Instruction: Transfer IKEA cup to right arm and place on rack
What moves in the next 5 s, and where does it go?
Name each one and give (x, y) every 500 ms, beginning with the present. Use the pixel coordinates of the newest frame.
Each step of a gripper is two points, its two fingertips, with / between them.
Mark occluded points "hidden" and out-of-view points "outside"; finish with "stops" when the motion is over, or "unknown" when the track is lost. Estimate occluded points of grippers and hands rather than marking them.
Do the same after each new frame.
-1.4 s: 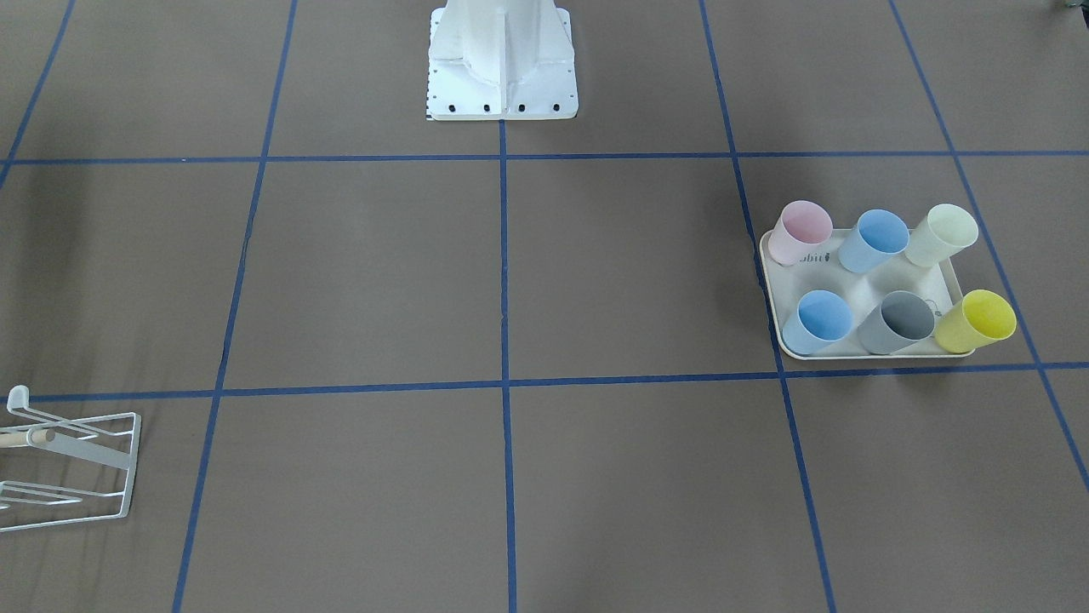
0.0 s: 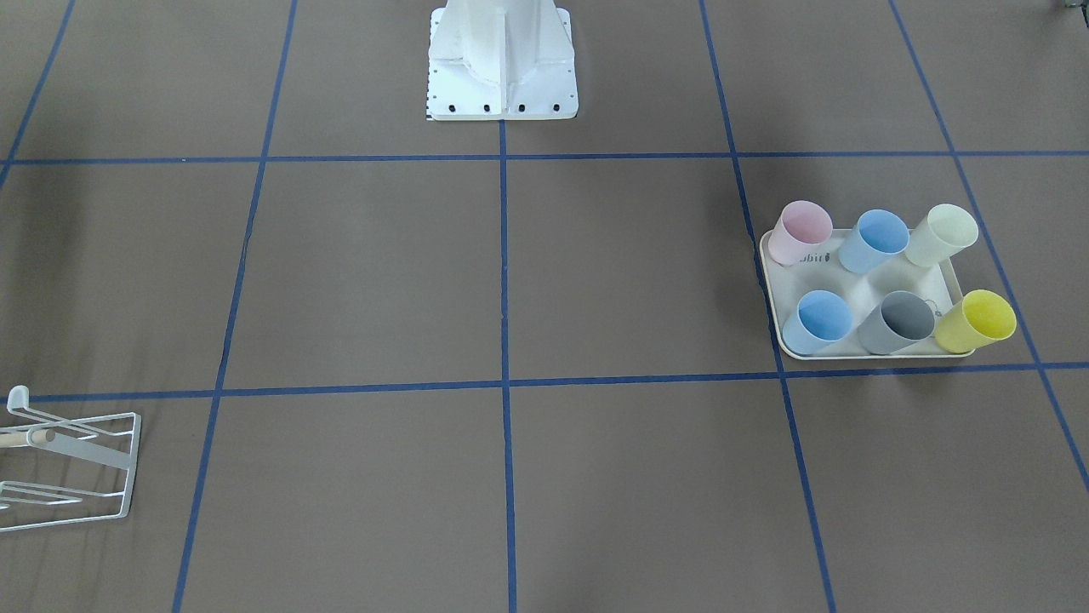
white cup: (941, 235) (941, 235) (941, 235) (941, 235) (941, 235) (942, 233) (937, 225) (922, 209) (908, 193) (829, 179) (659, 168)
robot's left gripper: outside outside/(1045, 215) (1041, 252)/(984, 223) (1016, 255)/(966, 226) (1002, 255)/(963, 232) (982, 248)/(965, 239) (989, 240)/(988, 239) outside/(1087, 224) (1061, 180)/(1060, 180) (869, 178)/(867, 177) (681, 174)/(679, 173)
robot's right gripper: outside outside outside outside outside outside outside outside (62, 271)/outside (218, 248)/(165, 272) (369, 212)/(319, 234)

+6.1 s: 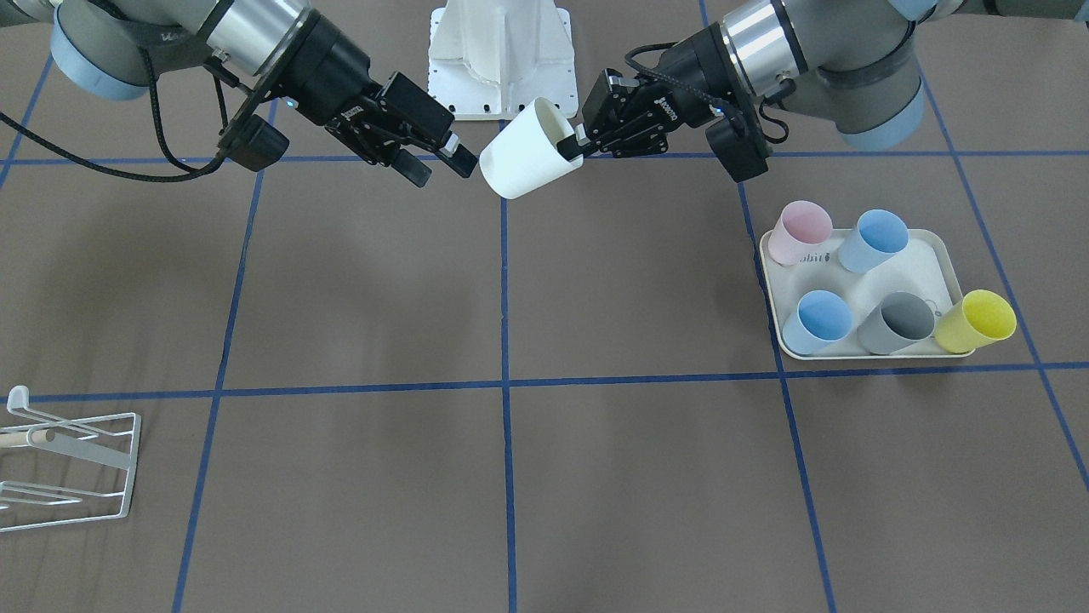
white cup: (529, 150) (516, 140) (502, 131) (488, 125) (473, 121) (465, 123) (463, 125) (464, 127) (408, 152) (285, 204) (162, 256)
robot's left gripper: (560, 157)/(559, 156) (553, 143)/(552, 142) (539, 135)/(538, 134) (515, 135)/(514, 134) (503, 130)/(502, 129) (495, 133)/(495, 132) (492, 134)/(492, 134) (492, 138)/(491, 136) (504, 147)/(486, 121) (514, 152)/(493, 122) (520, 171)/(497, 141)
robot's right gripper: (467, 174)/(432, 180) (452, 187)/(447, 177) (443, 186)/(451, 169) (443, 184)/(453, 167) (445, 184)/(454, 167) (444, 180)/(453, 163) (438, 177)/(448, 162) (443, 177)/(450, 166) (441, 176)/(449, 165) (353, 228)/(360, 221) (134, 287)/(128, 290)

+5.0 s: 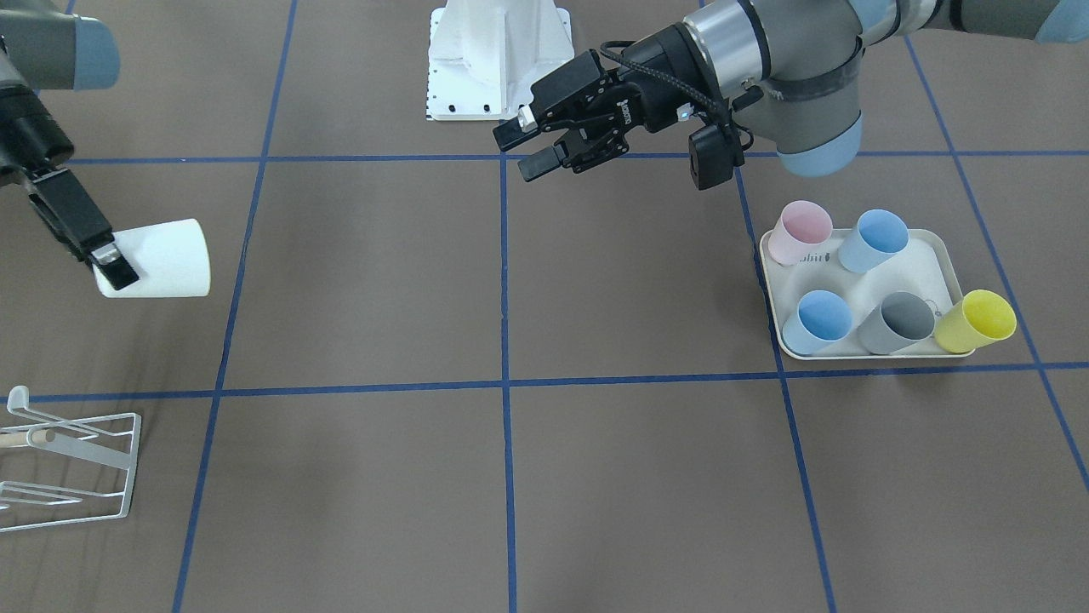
white cup: (155, 259) (94, 287) (33, 316) (10, 338) (22, 352) (23, 364) (19, 369) (21, 378) (24, 387) (25, 395) (25, 402)
robot's left gripper: (520, 173)/(497, 142) (524, 190)/(501, 163) stops
robot's right gripper: (126, 287)/(118, 291) outside outside outside outside outside outside outside outside (0, 409)/outside (0, 415)/outside

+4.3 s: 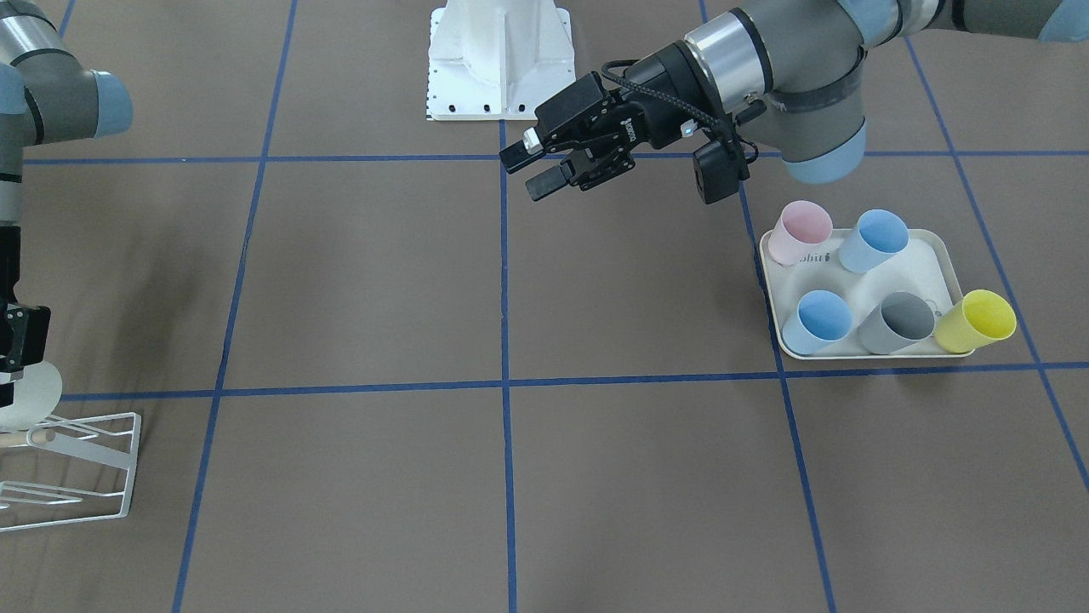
white cup: (25, 393) (25, 399) (33, 404) (45, 408) stops
robot's left gripper: (528, 193)/(504, 165) (527, 192)/(503, 164) (526, 190)/(503, 161) (529, 189)/(505, 160) (651, 232)/(618, 200) (828, 234)/(779, 214) (914, 201)/(866, 189) (913, 207)/(869, 198) (923, 223)/(880, 216) (926, 241)/(883, 236) (916, 242)/(877, 238)
robot's right gripper: outside outside (2, 416)/outside (29, 406)/outside (73, 344)/outside (85, 277)/(12, 275) (86, 268)/(18, 267) (88, 277)/(21, 276) stops

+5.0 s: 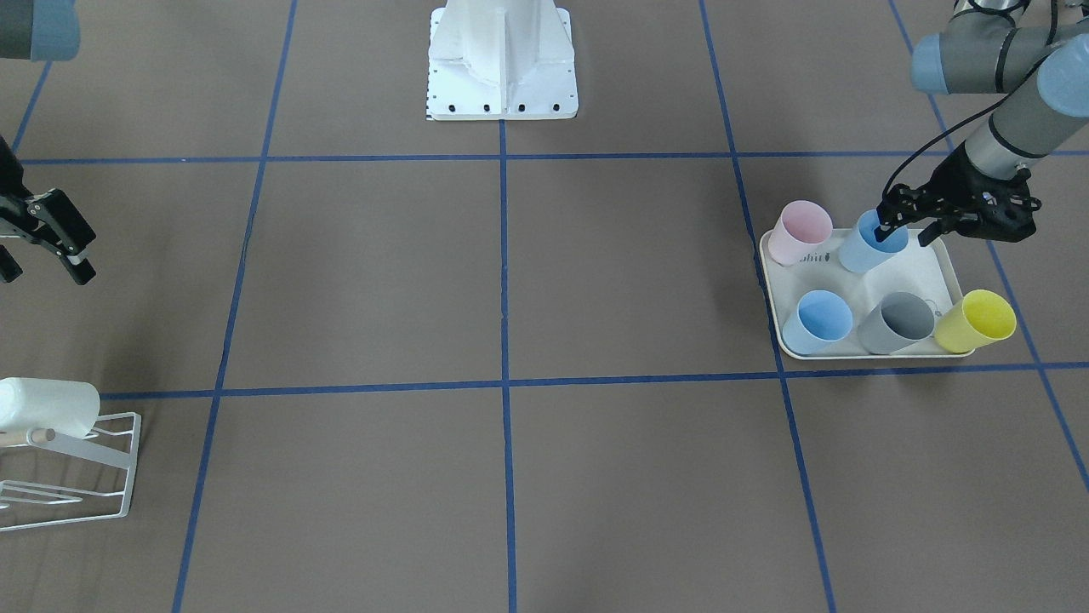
light blue cup: (873, 242) (897, 237) (922, 232) (887, 216) (791, 188) (695, 159) (555, 157) (453, 148) (442, 120) (432, 92) (422, 68)
robot's left gripper: (916, 242)/(878, 238) (905, 244)/(885, 241) (917, 237)/(916, 237) (974, 205)/(973, 205) (879, 170)/(878, 169) (655, 158)/(654, 158) (507, 165)/(506, 165) (480, 140)/(479, 140) (476, 113)/(476, 113) (459, 93)/(459, 92) (449, 83)/(448, 82)
robot's right gripper: (86, 282)/(19, 280) (86, 283)/(19, 280) (86, 282)/(19, 280) (87, 280)/(20, 279) (93, 281)/(26, 281) (139, 273)/(81, 274) (225, 235)/(197, 240) (326, 127)/(319, 150) (361, 62)/(368, 98) (371, 58)/(381, 93) (373, 59)/(384, 93)

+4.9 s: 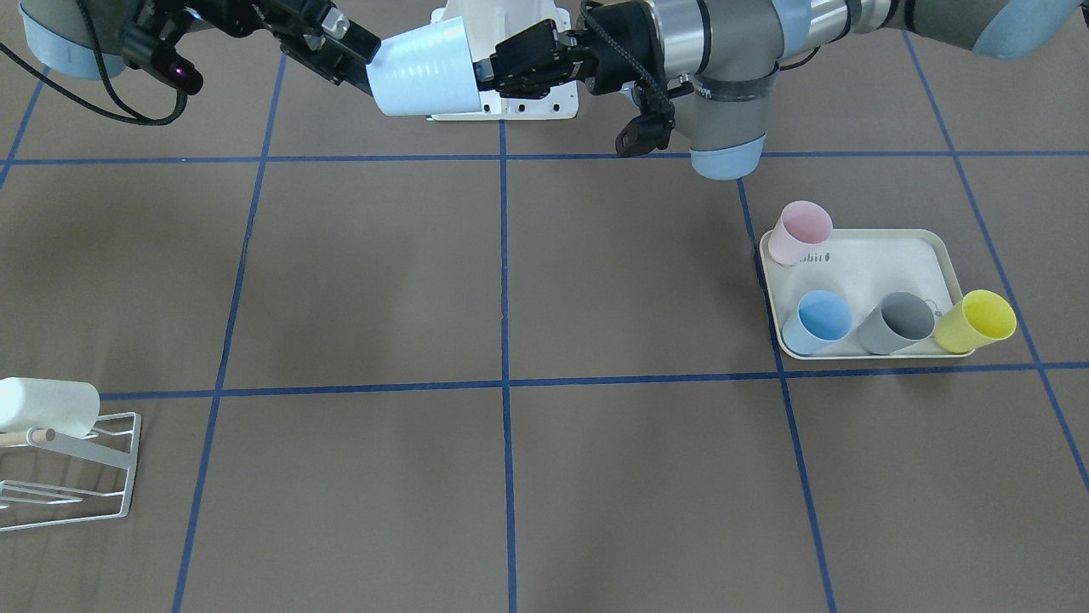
light blue cup: (424, 70) (415, 60) (410, 55) (408, 53) (392, 60) (368, 71) hidden hidden hidden hidden hidden
robot's left gripper: (450, 84)/(450, 83) (440, 75)/(440, 74) (436, 72)/(436, 72) (434, 71)/(434, 70) (431, 75)/(428, 61) (445, 86)/(440, 55) (452, 103)/(446, 74) (454, 116)/(447, 90) (456, 123)/(449, 97) (460, 126)/(453, 101) (461, 129)/(455, 104)
robot's right gripper: (373, 58)/(384, 93) (375, 59)/(388, 93) (379, 56)/(391, 90) (383, 60)/(395, 90) (388, 70)/(399, 91) (347, 88)/(358, 106) (137, 206)/(142, 218) outside outside outside outside

